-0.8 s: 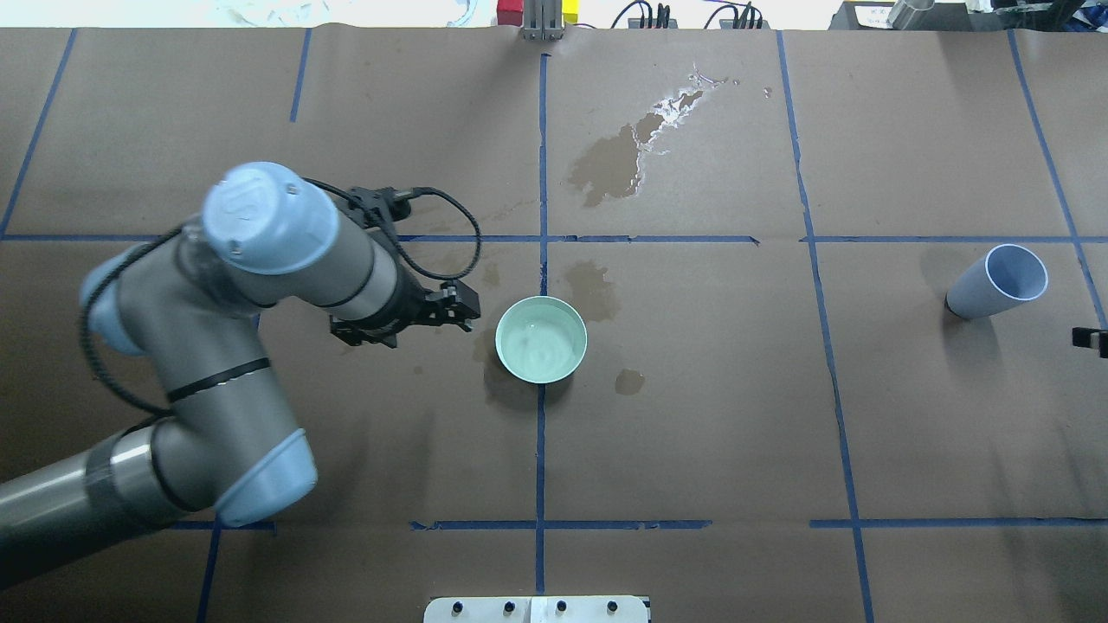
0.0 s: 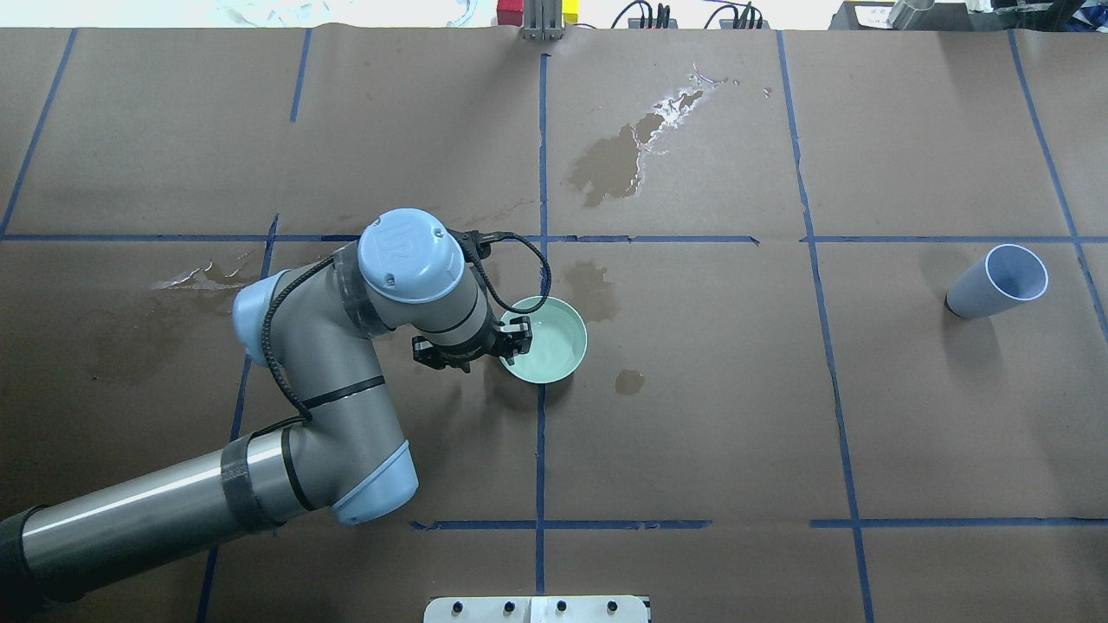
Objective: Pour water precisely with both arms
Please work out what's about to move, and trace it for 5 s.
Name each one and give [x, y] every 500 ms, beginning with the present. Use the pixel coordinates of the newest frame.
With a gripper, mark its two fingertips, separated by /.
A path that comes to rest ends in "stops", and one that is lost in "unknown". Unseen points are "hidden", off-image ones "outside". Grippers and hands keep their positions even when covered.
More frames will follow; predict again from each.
light green bowl: [542, 339] [542, 339] [544, 341] [530, 324] [484, 301] [411, 290] [316, 292] [232, 302] [149, 314] [122, 317] [103, 319]
robot's left gripper: [465, 365]/[511, 357] [488, 360]/[520, 355] [502, 357]/[511, 355] [499, 341]/[501, 341] [444, 313]/[446, 313] [375, 300]/[377, 300] [284, 304]/[286, 304] [173, 314]/[175, 314] [113, 319]/[115, 319] [76, 323]/[78, 323] [65, 326]/[67, 326]

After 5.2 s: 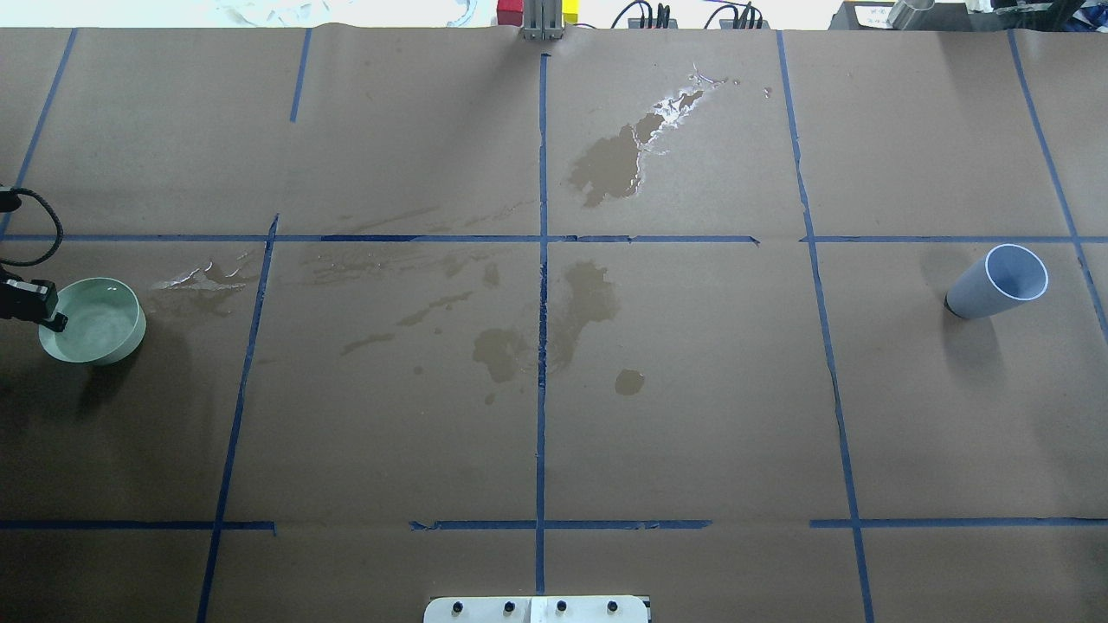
robot's left gripper: [61, 326]/[63, 326] [55, 328]/[57, 328] [23, 318]/[57, 316] outside/[5, 267] outside outside outside outside outside stops

